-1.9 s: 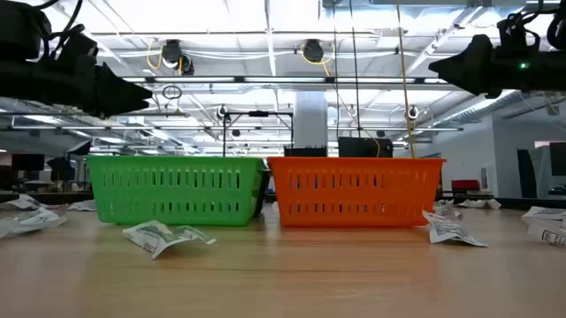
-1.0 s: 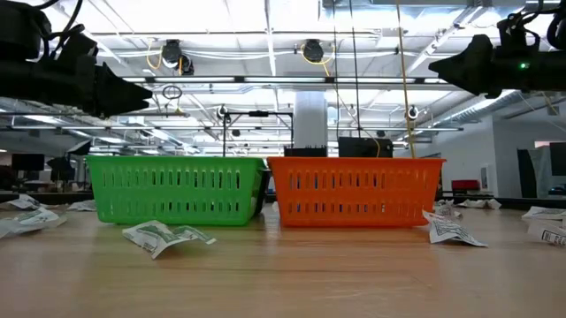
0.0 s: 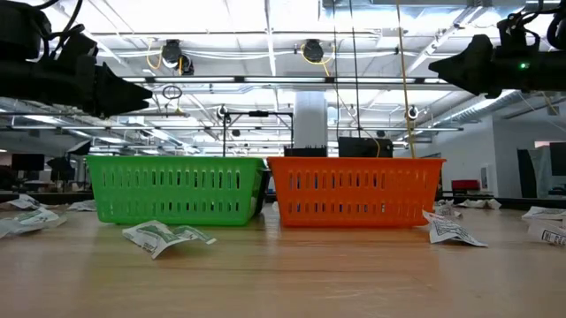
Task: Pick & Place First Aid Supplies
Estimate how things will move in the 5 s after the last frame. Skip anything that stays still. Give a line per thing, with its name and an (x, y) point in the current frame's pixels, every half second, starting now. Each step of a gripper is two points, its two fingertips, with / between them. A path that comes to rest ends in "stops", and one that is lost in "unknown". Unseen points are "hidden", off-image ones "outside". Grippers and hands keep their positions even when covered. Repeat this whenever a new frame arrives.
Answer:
robot's left gripper: (149, 103)/(153, 94) (149, 103)/(153, 94) (149, 103)/(153, 94) (149, 104)/(153, 94) (149, 95)/(153, 83) (138, 80)/(140, 64) (135, 79)/(141, 58) (145, 48)/outside (114, 31)/outside (94, 15)/outside (76, 3)/outside

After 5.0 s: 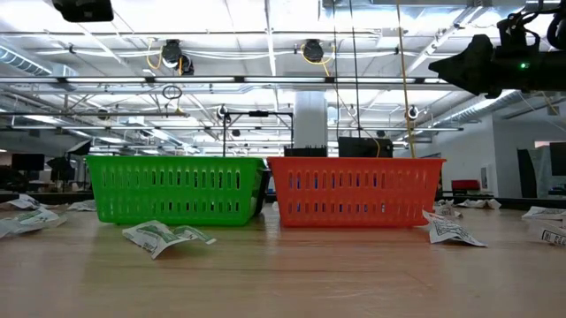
robot's left gripper: (76, 3)/outside (61, 31)/outside (31, 37)/outside (8, 37)/outside outside outside outside outside outside outside outside

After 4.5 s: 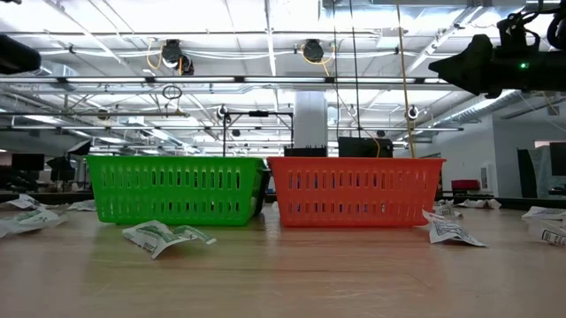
white first aid packet: hidden hidden hidden (147, 124) (175, 148) (187, 171) (188, 192) (189, 209) stops
robot's left gripper: outside outside (56, 132)/(56, 132) (145, 118)/(145, 118) (185, 136)/(185, 136) (186, 169)/(186, 168) (190, 169)/(179, 168) (177, 130)/(163, 119) (135, 119)/(126, 107) (24, 124)/(24, 116) outside

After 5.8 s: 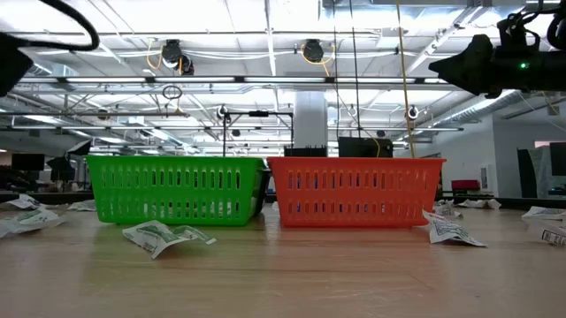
flat beige first aid packet: hidden hidden hidden hidden hidden (4, 116) (108, 113) (162, 134) (182, 170) (187, 179) (184, 190)
robot's left gripper: outside outside outside outside outside (11, 118)/(11, 118) (129, 116)/(129, 116) (181, 135)/(181, 135) (208, 163)/(208, 163) (214, 164)/(212, 161) (204, 162)/(198, 156)

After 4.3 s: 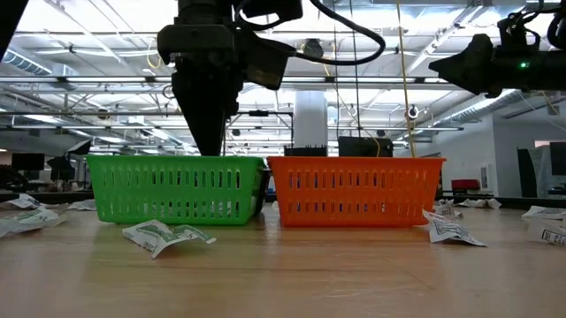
flat beige first aid packet: (187, 175) (185, 186) (183, 196) (181, 205) stops
robot's left gripper: (213, 163)/(213, 162) (214, 165)/(209, 160) (188, 144)/(179, 135) (154, 134)/(142, 125) (53, 139)/(26, 129) outside outside outside outside outside outside

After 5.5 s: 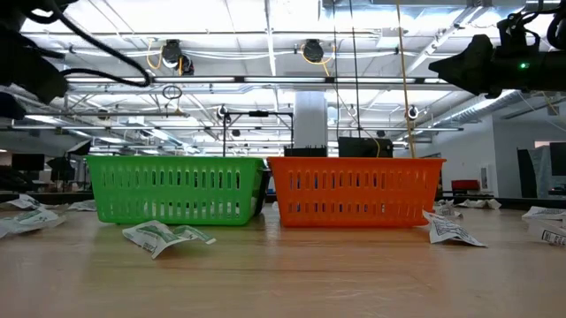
wide white gauze packet: hidden (3, 131) (103, 122) (172, 140) (188, 177) (187, 198) stops
robot's left gripper: outside (15, 136)/(15, 136) (136, 120)/(136, 120) (204, 147)/(204, 147) (212, 162)/(211, 158) (202, 137)/(214, 129) (158, 134)/(169, 127) (78, 130)/(79, 119) outside outside outside

